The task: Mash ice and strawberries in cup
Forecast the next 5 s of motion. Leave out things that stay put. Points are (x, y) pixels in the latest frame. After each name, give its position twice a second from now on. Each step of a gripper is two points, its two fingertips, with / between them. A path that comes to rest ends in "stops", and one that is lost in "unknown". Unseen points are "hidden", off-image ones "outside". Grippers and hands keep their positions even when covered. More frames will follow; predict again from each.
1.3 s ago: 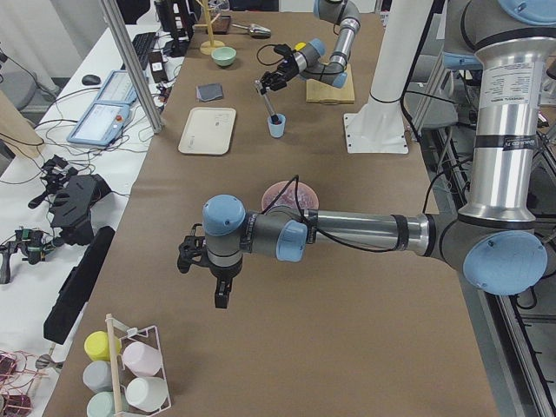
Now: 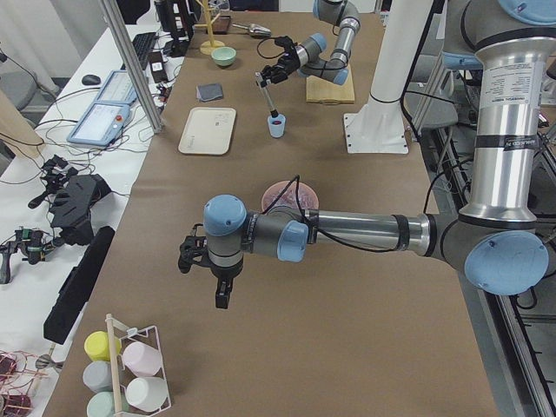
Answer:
metal muddler with black tip: (267, 96) (267, 99) (267, 102) (267, 104) (267, 104) (263, 98) (256, 87) (249, 76) (246, 67) (253, 62) (259, 58)
robot's left gripper: (224, 304)/(231, 273) (224, 304)/(231, 273) (224, 304)/(231, 274) (224, 305)/(230, 274) (224, 304)/(230, 274) (224, 305)/(231, 274) (224, 304)/(230, 273) (220, 301)/(227, 271) (214, 299)/(223, 269) (208, 299)/(218, 270) (204, 296)/(216, 268)
robot's right gripper: (259, 85)/(255, 84) (256, 82)/(253, 81) (257, 89)/(253, 87) (258, 96)/(255, 93) (259, 97)/(256, 95) (256, 86)/(253, 84) (246, 66)/(243, 65) (231, 69)/(229, 65) (231, 60)/(230, 57) (238, 46)/(238, 43) (248, 51)/(248, 48)

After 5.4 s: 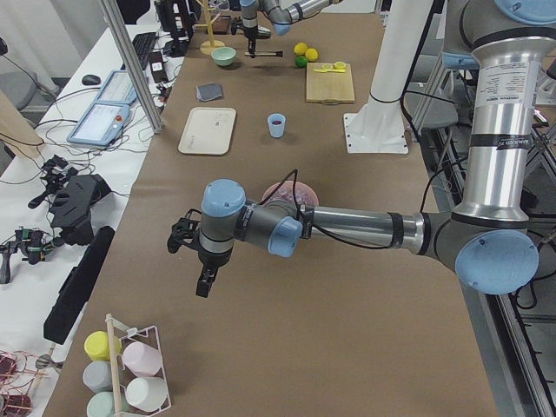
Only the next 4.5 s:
robot's left gripper: (204, 294)/(216, 266) (203, 291)/(215, 264) (203, 290)/(215, 263) (203, 290)/(215, 262) (203, 290)/(215, 263) (203, 289)/(215, 262) (209, 288)/(220, 260) (215, 290)/(224, 260) stops
robot's right gripper: (252, 58)/(252, 55) (254, 63)/(255, 60) (255, 67)/(255, 64) (254, 68)/(255, 60) (248, 56)/(249, 46) (253, 20)/(253, 9) (269, 3)/outside (281, 2)/outside stops

